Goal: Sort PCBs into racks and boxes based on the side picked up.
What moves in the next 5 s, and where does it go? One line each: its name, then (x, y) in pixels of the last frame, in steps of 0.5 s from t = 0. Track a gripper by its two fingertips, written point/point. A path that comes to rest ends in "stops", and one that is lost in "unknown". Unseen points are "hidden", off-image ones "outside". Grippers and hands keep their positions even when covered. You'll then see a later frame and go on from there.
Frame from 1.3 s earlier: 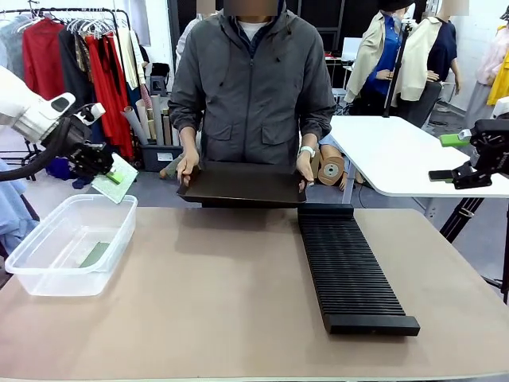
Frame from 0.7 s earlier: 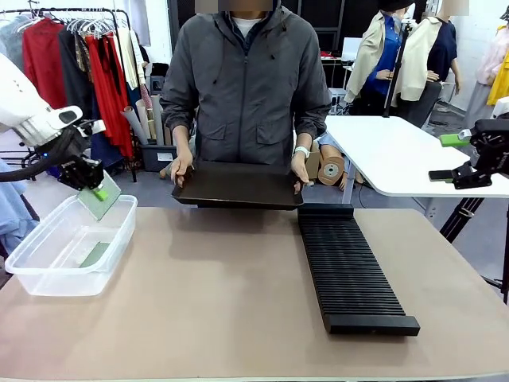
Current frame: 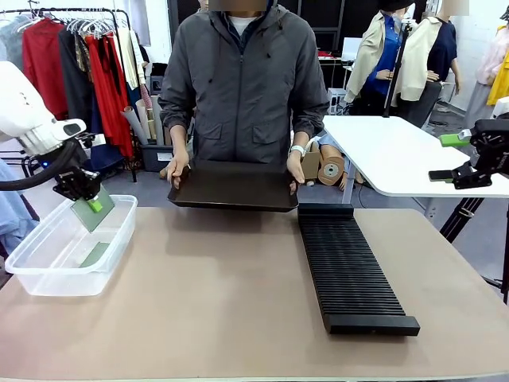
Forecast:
green circuit board: (92, 207) (95, 219) (98, 230) (98, 237) (95, 247) (93, 251) stops
robot's left gripper: (98, 210)/(98, 210) (101, 224)/(100, 225) (103, 232)/(102, 233) (103, 236)/(101, 237) (109, 228)/(93, 233) (105, 209)/(78, 215) (103, 210)/(76, 215) (104, 211)/(77, 217) (114, 201)/(90, 211) (112, 174)/(101, 197) (91, 145)/(93, 178)

